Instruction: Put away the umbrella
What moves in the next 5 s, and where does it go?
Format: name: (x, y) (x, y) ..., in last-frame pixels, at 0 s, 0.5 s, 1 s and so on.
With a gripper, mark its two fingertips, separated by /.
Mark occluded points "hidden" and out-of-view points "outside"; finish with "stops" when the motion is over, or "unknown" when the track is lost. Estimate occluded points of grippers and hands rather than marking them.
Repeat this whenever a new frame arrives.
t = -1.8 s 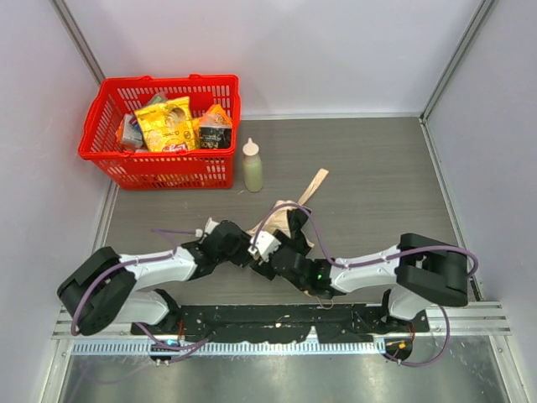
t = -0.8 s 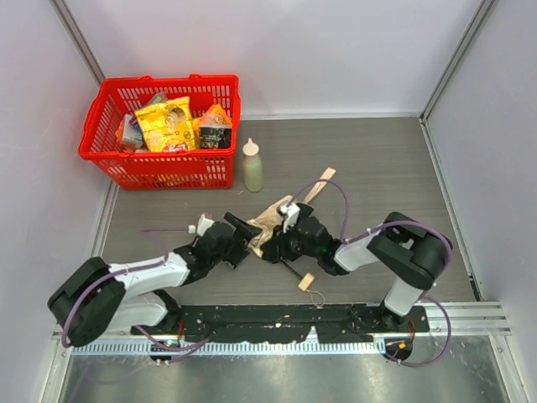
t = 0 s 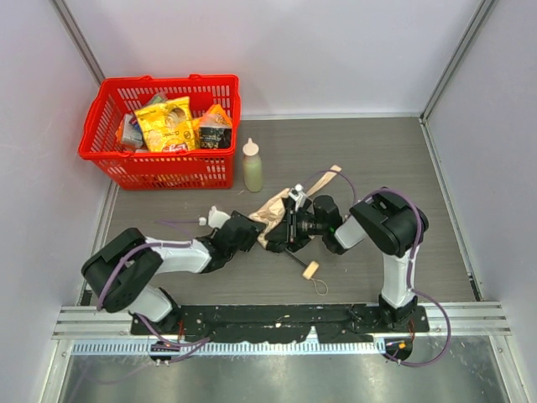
robot's left gripper: (257, 234)/(263, 225) (259, 232)/(263, 226) (259, 238)/(263, 231) (258, 239)/(262, 232) (246, 250)/(257, 228) (244, 245)/(257, 223) (255, 230)/(266, 215) (261, 234)/(265, 229) (259, 241)/(264, 235) (259, 242)/(264, 235) (254, 242)/(259, 235)
robot's right gripper: (266, 240)/(268, 239) (262, 240)/(273, 235) (260, 257)/(276, 238) (265, 244)/(274, 236) (260, 249)/(269, 239) (259, 243)/(265, 237) (260, 241)/(264, 237) (265, 245)/(271, 242) (274, 244)/(290, 231) (260, 254)/(273, 237) (260, 246)/(266, 240)

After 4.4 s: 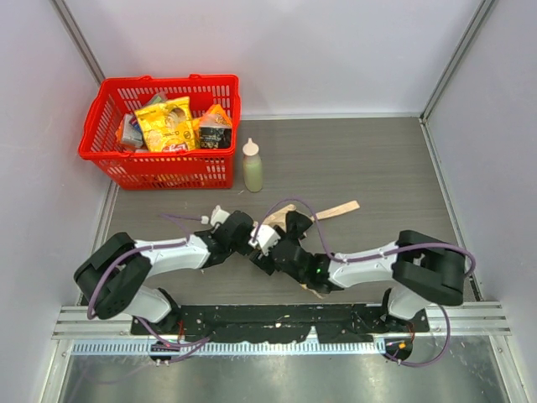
beige and black folding umbrella: (284, 234) (280, 233) (271, 231) stops
robot's left gripper: (259, 242)/(264, 235) (255, 242)/(259, 235) (227, 250)/(240, 228) (236, 246)/(250, 225) (249, 249)/(259, 225) (253, 235)/(255, 231) (252, 238)/(256, 233) (252, 241)/(255, 235) (252, 241)/(255, 235) (247, 241)/(260, 219) (250, 234)/(257, 225)
robot's right gripper: (259, 255)/(273, 237) (261, 246)/(267, 239) (253, 244)/(258, 236) (255, 250)/(258, 244) (255, 248)/(259, 243) (256, 245)/(261, 239) (261, 236)/(275, 223) (256, 252)/(266, 234) (258, 245)/(263, 238) stops

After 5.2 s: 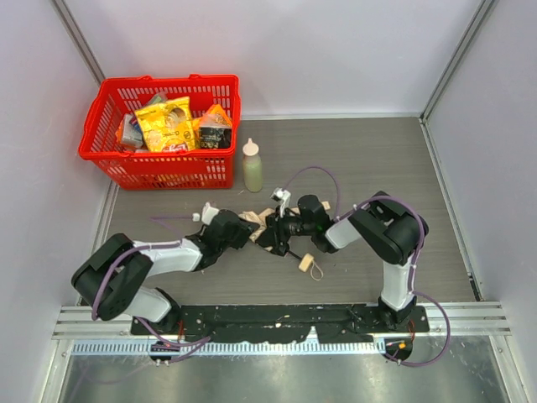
robot's left gripper: (252, 231)/(255, 226) (253, 233)/(257, 226) (254, 230)/(257, 224) (253, 230)/(257, 223) (254, 231)/(258, 224) (253, 231)/(257, 224) (247, 240)/(261, 218) (254, 231)/(256, 228) (256, 228)/(257, 226) (256, 229)/(258, 227) (241, 239)/(256, 218)
robot's right gripper: (256, 242)/(260, 237) (257, 248)/(271, 232) (254, 245)/(266, 229) (253, 245)/(268, 226) (257, 243)/(271, 223) (258, 232)/(263, 226) (253, 235)/(257, 229) (253, 238)/(257, 233) (253, 240)/(268, 224) (256, 238)/(271, 223) (259, 230)/(264, 225)

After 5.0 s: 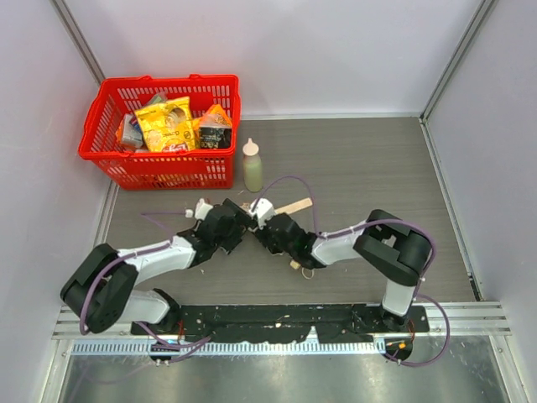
beige and black folding umbrella: (268, 229) (270, 230) (270, 230) (268, 230) (265, 228) (265, 226) (266, 226) (265, 226) (265, 227) (262, 231) (260, 237)
robot's left gripper: (240, 239)/(256, 218) (249, 230)/(255, 223) (257, 226)/(258, 225) (256, 224)/(257, 223) (244, 230)/(252, 220) (225, 239)/(245, 222) (231, 227)/(248, 209) (233, 213)/(251, 190) (233, 234)/(254, 213) (240, 229)/(250, 219) (247, 229)/(251, 224)
robot's right gripper: (257, 231)/(263, 226) (255, 236)/(259, 231) (262, 247)/(278, 232) (259, 238)/(271, 224) (257, 231)/(262, 226) (257, 231)/(262, 226) (256, 231)/(261, 226) (256, 231)/(261, 226) (256, 231)/(261, 226) (252, 236)/(257, 231) (256, 244)/(265, 235)

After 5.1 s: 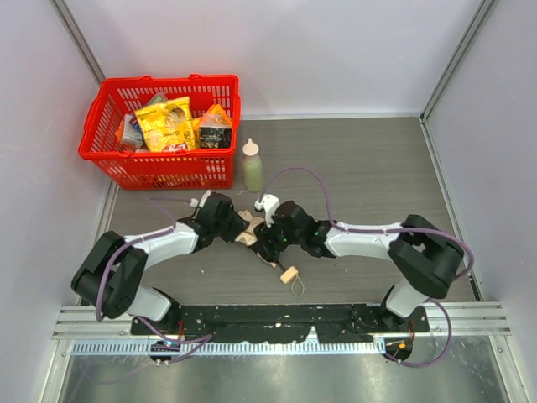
robot's left gripper: (245, 230)/(250, 226) (243, 234)/(247, 229) (242, 235)/(247, 230) (240, 235)/(244, 230) (231, 240)/(247, 222) (240, 231)/(242, 229) (245, 232)/(247, 230) (245, 233)/(247, 230) (243, 227)/(245, 225) (235, 238)/(251, 219) (242, 236)/(249, 228)
robot's right gripper: (259, 246)/(271, 234) (247, 236)/(258, 222) (243, 254)/(254, 237) (247, 239)/(250, 236) (247, 236)/(248, 234) (246, 238)/(247, 236) (242, 251)/(255, 238) (239, 247)/(257, 232) (249, 232)/(251, 231) (250, 231)/(253, 228) (250, 239)/(252, 236)

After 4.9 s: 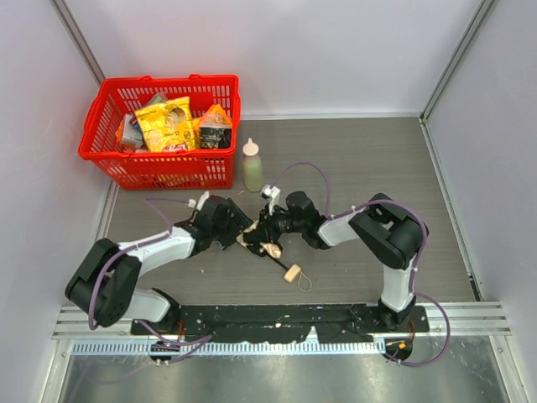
beige and black folding umbrella: (261, 243) (263, 243) (260, 248) (261, 251) (261, 251) (263, 251) (265, 251) (265, 252) (265, 253) stops
robot's left gripper: (239, 238)/(254, 224) (246, 231)/(248, 228) (248, 234)/(250, 231) (249, 238)/(252, 235) (248, 238)/(250, 234) (250, 239)/(253, 235) (250, 240)/(252, 236) (250, 241)/(253, 237) stops
robot's right gripper: (249, 239)/(251, 236) (250, 237)/(253, 234) (244, 248)/(256, 237) (245, 254)/(261, 240) (245, 251)/(262, 235) (260, 261)/(278, 245) (255, 256)/(273, 240) (261, 252)/(279, 239) (246, 251)/(261, 245) (242, 244)/(242, 244) (251, 242)/(252, 242)

